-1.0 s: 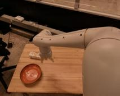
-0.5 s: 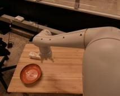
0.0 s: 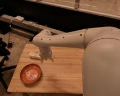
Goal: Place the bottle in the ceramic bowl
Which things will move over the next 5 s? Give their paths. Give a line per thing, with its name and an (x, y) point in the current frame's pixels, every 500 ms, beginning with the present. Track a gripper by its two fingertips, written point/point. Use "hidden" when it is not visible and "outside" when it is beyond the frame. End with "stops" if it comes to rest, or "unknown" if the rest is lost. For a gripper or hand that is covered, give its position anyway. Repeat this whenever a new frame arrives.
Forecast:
robot's right gripper: (42, 63)/(54, 62) (42, 63)/(54, 62) (42, 63)/(54, 62) (42, 63)/(54, 62) (42, 63)/(54, 62) (42, 63)/(53, 61) (39, 60)/(49, 56) (35, 57)/(44, 53) (34, 56)/(42, 51) (33, 57)/(41, 51) (34, 57)/(41, 51)

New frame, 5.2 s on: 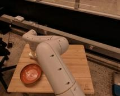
small white bottle: (37, 56) (38, 56) (38, 56) (38, 56) (38, 54) (37, 55) (34, 60) (31, 65) (29, 67) (28, 69) (29, 70)
robot's right gripper: (34, 57)/(41, 52) (33, 58)/(40, 53) (33, 59)/(40, 54) (35, 59)/(39, 56) (38, 55)/(38, 54) (38, 55)/(38, 54) (35, 60)/(35, 59) (30, 65)/(31, 65) (26, 71)/(31, 65) (23, 74)/(33, 64) (23, 75)/(33, 64)

